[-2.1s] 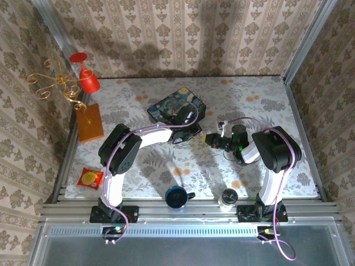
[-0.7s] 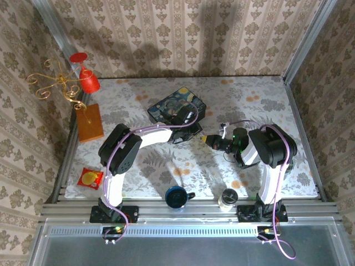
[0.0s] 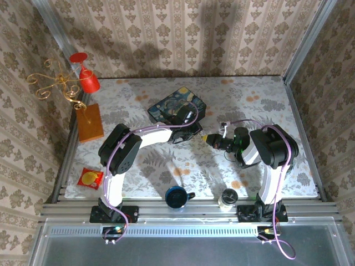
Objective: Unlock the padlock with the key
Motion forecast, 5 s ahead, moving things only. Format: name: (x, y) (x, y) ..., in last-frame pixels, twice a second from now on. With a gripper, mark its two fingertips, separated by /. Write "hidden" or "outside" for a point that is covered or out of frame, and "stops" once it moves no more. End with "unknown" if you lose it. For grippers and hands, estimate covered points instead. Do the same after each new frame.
robot's left gripper: (196, 132)/(200, 129) (196, 131)/(200, 128) (196, 131)/(200, 128) (197, 131)/(200, 128) (197, 131)/(201, 128) (197, 131)/(200, 128) (198, 131)/(201, 128) (199, 129)/(202, 126) (199, 128)/(201, 126) stops
robot's right gripper: (204, 137)/(204, 137) (204, 137)/(204, 137) (204, 138)/(204, 138) (205, 137)/(205, 137) (205, 136)/(205, 136) (205, 136)/(205, 136) (204, 134)/(205, 134) (203, 132)/(203, 132) (204, 131)/(204, 131) stops

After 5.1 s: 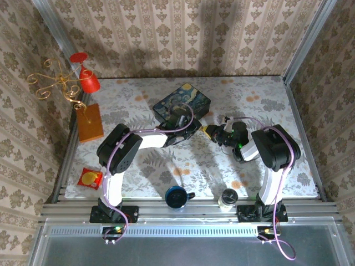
robot's right gripper: (204, 128)/(204, 129) (209, 124)/(212, 126) (204, 134)/(209, 132) (203, 138)/(208, 135) (201, 137)/(206, 134) (201, 137)/(204, 135) (202, 137)/(202, 137) (205, 132)/(205, 132) stops

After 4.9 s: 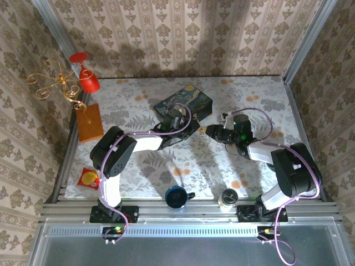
small brass padlock: (197, 124) (194, 129) (192, 130) (191, 131) (190, 132) (190, 132) (190, 132) (191, 130) (193, 129) (195, 129) (197, 128)
robot's left gripper: (199, 126)/(200, 125) (197, 132)/(198, 131) (194, 134)/(195, 132) (194, 134)/(195, 133) (194, 134)/(196, 133) (194, 134)/(195, 132) (195, 133)/(196, 132) (195, 132)/(196, 131) (196, 129)/(197, 128) (196, 129)/(197, 128) (195, 133)/(202, 124)
robot's right gripper: (204, 130)/(206, 131) (200, 134)/(204, 133) (202, 136)/(205, 134) (197, 139)/(200, 137) (195, 140)/(198, 138) (196, 139)/(198, 138) (196, 138)/(198, 137) (198, 137)/(198, 137) (198, 134)/(198, 134) (199, 135)/(199, 135) (201, 134)/(201, 135)

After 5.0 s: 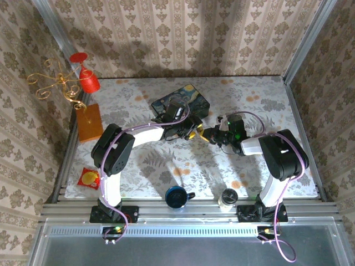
small brass padlock: (197, 128) (194, 132) (193, 131) (192, 131) (192, 130) (192, 130) (192, 130) (191, 130) (190, 129) stops
small metal key: (201, 134) (196, 138) (194, 138) (194, 137) (194, 137) (194, 137) (194, 137) (191, 136) (189, 136) (187, 135) (185, 135)
robot's left gripper: (195, 133)/(202, 125) (190, 138)/(201, 124) (176, 129)/(188, 118) (153, 125)/(166, 115) (150, 120)/(166, 112) stops
robot's right gripper: (201, 134)/(201, 134) (201, 135)/(203, 137) (203, 131)/(206, 133) (196, 126)/(200, 128) (194, 126)/(197, 128) (194, 125)/(196, 127) (193, 125)/(195, 127) (192, 126)/(194, 127) (190, 125)/(191, 126) stops

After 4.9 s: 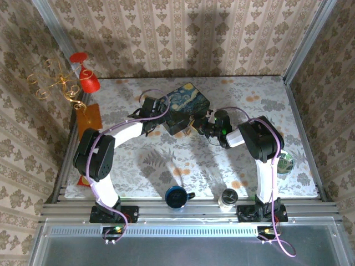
small brass padlock: (189, 129) (189, 129) (190, 128) (191, 127) (193, 125) (196, 123) (197, 122) (207, 124) (215, 127) (227, 139) (229, 144)
small metal key: (185, 135) (186, 135) (186, 134) (187, 133) (188, 131) (191, 129) (192, 128) (202, 129) (211, 132) (225, 145) (227, 149)
robot's left gripper: (151, 120)/(167, 114) (150, 120)/(167, 114) (151, 121)/(167, 114) (152, 121)/(168, 114) (152, 121)/(168, 114) (153, 122)/(169, 114) (152, 121)/(168, 114) (151, 121)/(167, 113) (146, 123)/(162, 116) (168, 131)/(186, 131) (177, 134)/(191, 134)
robot's right gripper: (192, 124)/(192, 124) (192, 124)/(192, 124) (193, 123)/(193, 124) (195, 123)/(195, 123) (196, 122)/(196, 122) (199, 120)/(199, 120) (200, 119)/(200, 119) (211, 120)/(211, 120) (219, 122)/(220, 122) (230, 133)/(230, 133) (230, 139)/(230, 139)

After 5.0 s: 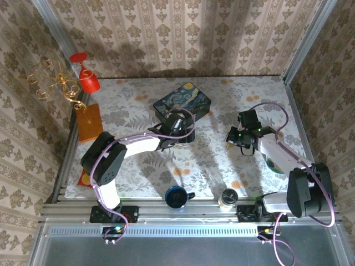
small brass padlock: (229, 144) (227, 142) (226, 141) (224, 140) (222, 139) (225, 139) stops
robot's left gripper: (178, 135)/(191, 134) (164, 126)/(178, 123) (148, 124)/(164, 119) (136, 135)/(153, 128) (130, 141)/(148, 134) (128, 141)/(145, 133) (125, 140)/(142, 132) (111, 142)/(129, 133) (94, 140)/(115, 132) (95, 132)/(115, 129) (104, 130)/(123, 130)
robot's right gripper: (230, 139)/(230, 139) (228, 138)/(229, 138) (227, 136)/(227, 136) (223, 133)/(224, 133) (222, 132)/(222, 133) (226, 134)/(229, 135) (228, 133)/(234, 134) (232, 133)/(243, 135) (244, 125)/(263, 130) (251, 121)/(272, 125) (247, 120)/(267, 123)

